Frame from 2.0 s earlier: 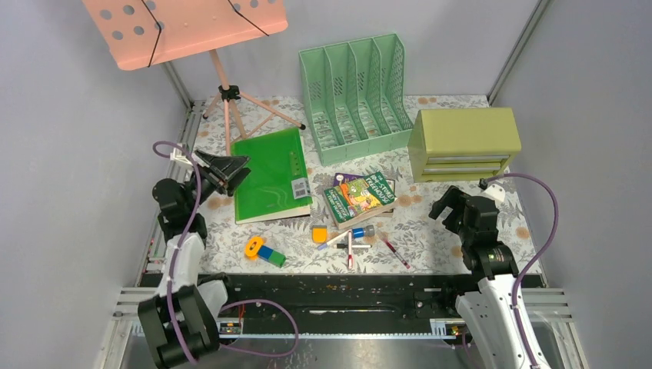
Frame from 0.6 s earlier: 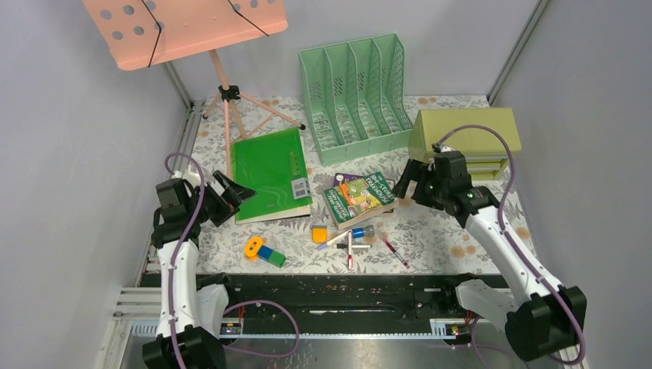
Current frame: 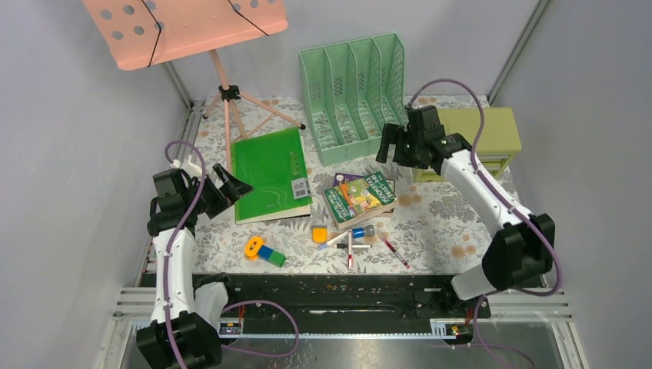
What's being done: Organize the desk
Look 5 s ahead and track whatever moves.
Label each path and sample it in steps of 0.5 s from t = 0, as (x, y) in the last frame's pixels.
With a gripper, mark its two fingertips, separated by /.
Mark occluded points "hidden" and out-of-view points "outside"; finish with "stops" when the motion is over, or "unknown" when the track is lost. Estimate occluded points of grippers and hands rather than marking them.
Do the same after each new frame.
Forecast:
olive green drawer box: (464, 144) (464, 144) (473, 142) (484, 141) stops
mint green file rack: (356, 100) (356, 100) (356, 100) (356, 100) (356, 100) (356, 100) (356, 100) (356, 100) (357, 101) (360, 104) (364, 110)
robot's left gripper: (233, 201)/(252, 187) (233, 201)/(252, 187) (236, 201)/(255, 188) (238, 201)/(257, 189) (243, 202)/(263, 190) (273, 197)/(296, 185) (301, 167)/(323, 157) (314, 151)/(328, 144) (319, 151)/(323, 149) (319, 150)/(320, 150) (315, 152)/(316, 152)
robot's right gripper: (378, 159)/(405, 163) (392, 148)/(421, 148) (407, 143)/(436, 146) (417, 142)/(446, 148) (407, 175)/(434, 182) (405, 199)/(431, 207) (408, 206)/(432, 215) (405, 217)/(428, 225) (403, 224)/(426, 232) (403, 221)/(426, 230) (402, 219)/(426, 227)

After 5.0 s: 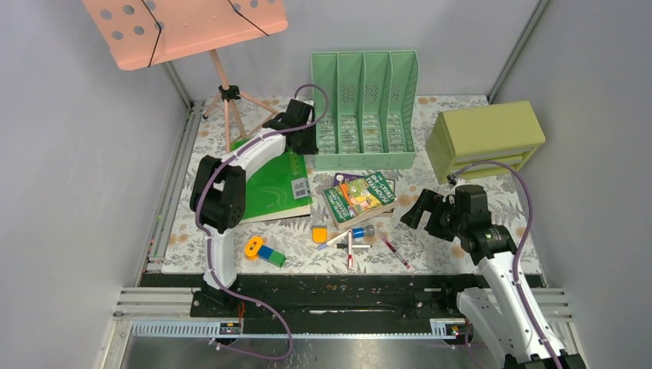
white marker with red cap: (349, 251) (349, 251) (349, 251) (349, 251) (349, 251) (349, 251) (349, 251) (350, 253) (350, 256) (350, 264) (350, 264)
blue tube with clear cap: (363, 232) (363, 232) (363, 232) (363, 232) (363, 232) (363, 232) (363, 232) (364, 235) (366, 239) (368, 249) (368, 249)
robot's left gripper: (315, 152)/(317, 152) (319, 154)/(328, 155) (291, 138)/(314, 140) (251, 158)/(283, 158) (262, 180)/(292, 181) (305, 204)/(329, 202) (321, 191)/(341, 190) (329, 184)/(347, 186) (335, 196)/(347, 197) (339, 204)/(347, 205) (339, 207)/(346, 207)
robot's right gripper: (402, 218)/(425, 227) (401, 219)/(424, 228) (401, 220)/(425, 229) (401, 222)/(424, 230) (394, 221)/(416, 231) (390, 224)/(409, 236) (385, 220)/(402, 234) (383, 214)/(398, 230) (379, 205)/(391, 222) (378, 205)/(383, 214) (378, 202)/(381, 208)

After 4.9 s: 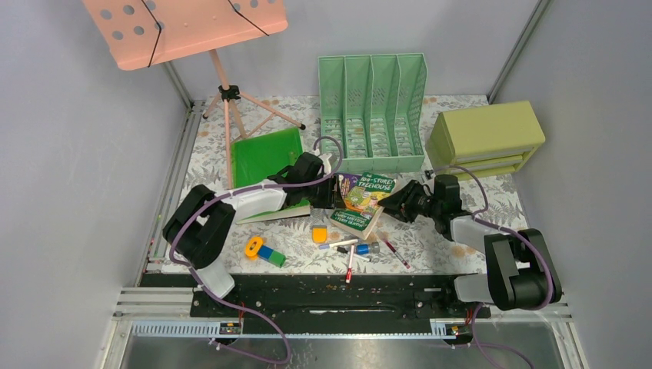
green Treehouse paperback: (364, 205) (368, 205) (372, 202) (376, 202) (376, 210) (372, 212) (372, 214) (372, 216) (372, 218) stops
robot's left gripper: (339, 207)/(346, 207) (345, 211)/(351, 211) (342, 208)/(354, 209) (310, 184)/(332, 188) (309, 192)/(332, 199) (334, 202)/(349, 208) (353, 192)/(359, 194) (357, 189)/(360, 189) (355, 189)/(359, 191) (358, 190)/(364, 193) (365, 191)/(369, 194)
robot's right gripper: (378, 202)/(381, 208) (375, 204)/(377, 210) (374, 205)/(375, 210) (383, 201)/(386, 203) (384, 213)/(387, 214) (382, 215)/(383, 216) (383, 217)/(383, 217) (383, 219)/(384, 219) (384, 222)/(385, 222) (384, 225)/(385, 225) (385, 228)/(386, 227)

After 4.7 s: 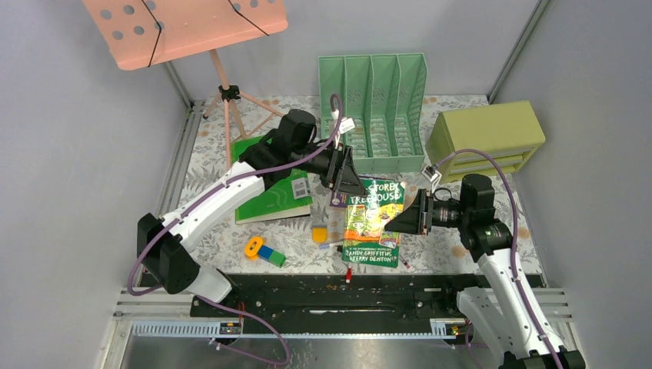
green Treehouse paperback: (374, 222) (373, 222) (373, 221) (364, 224) (351, 214) (335, 193) (330, 181) (334, 165) (338, 140) (334, 111) (330, 103)
robot's left gripper: (362, 190)/(368, 194) (365, 194)/(366, 195) (361, 189)/(363, 192) (357, 191)/(359, 194) (338, 195)/(341, 198) (312, 180)/(316, 182) (309, 173)/(314, 175) (314, 162)/(319, 164) (318, 133)/(324, 133) (316, 106)/(322, 105) (313, 95)/(320, 94)
robot's right gripper: (385, 227)/(386, 226) (385, 228)/(386, 228) (385, 221)/(386, 220) (384, 220)/(385, 219) (385, 210)/(398, 207) (389, 207)/(406, 206) (392, 209)/(410, 210) (392, 213)/(412, 215) (394, 218)/(414, 222) (398, 218)/(419, 224) (402, 218)/(424, 225)

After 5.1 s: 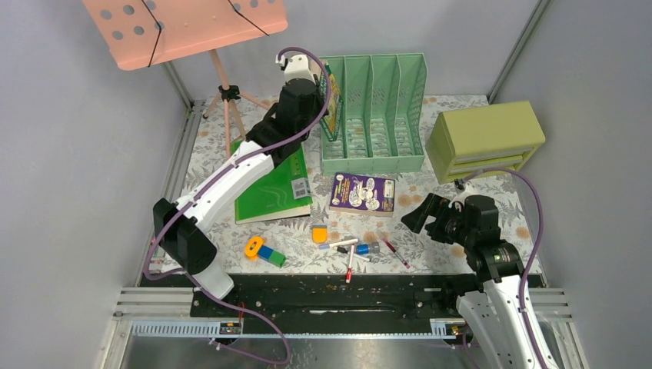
green Treehouse paperback: (329, 102) (328, 105) (330, 109) (332, 113) (333, 117) (334, 120) stops
robot's left gripper: (314, 95)/(321, 94) (314, 97)/(320, 96) (317, 103)/(323, 102) (321, 106)/(327, 105) (322, 108)/(327, 107) (318, 108)/(326, 107) (307, 103)/(326, 99) (293, 94)/(323, 87) (283, 136)/(313, 135) (294, 179)/(321, 179) (318, 199)/(340, 195)

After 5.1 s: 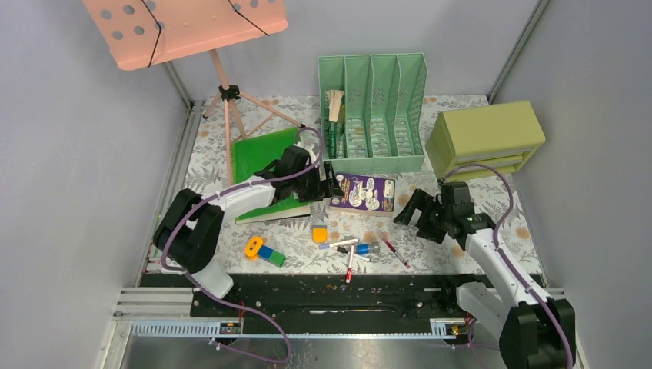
purple paperback: (363, 194) (363, 194) (363, 194) (363, 194) (370, 198) (385, 193) (391, 188) (382, 196) (372, 211) (367, 214) (369, 215)
robot's left gripper: (323, 198)/(343, 194) (330, 205)/(343, 200) (335, 205)/(340, 203) (335, 207)/(340, 205) (322, 202)/(340, 197) (290, 176)/(315, 172) (259, 164)/(288, 162) (274, 179)/(302, 182) (303, 193)/(326, 198) (340, 199)/(352, 199) (351, 200)/(359, 201)
robot's right gripper: (395, 220)/(417, 233) (386, 214)/(406, 227) (382, 204)/(395, 213) (385, 206)/(389, 209) (390, 209)/(395, 211) (402, 198)/(407, 200) (407, 191)/(412, 192) (400, 198)/(405, 198) (394, 210)/(397, 211) (390, 212)/(393, 213) (390, 211)/(392, 212)

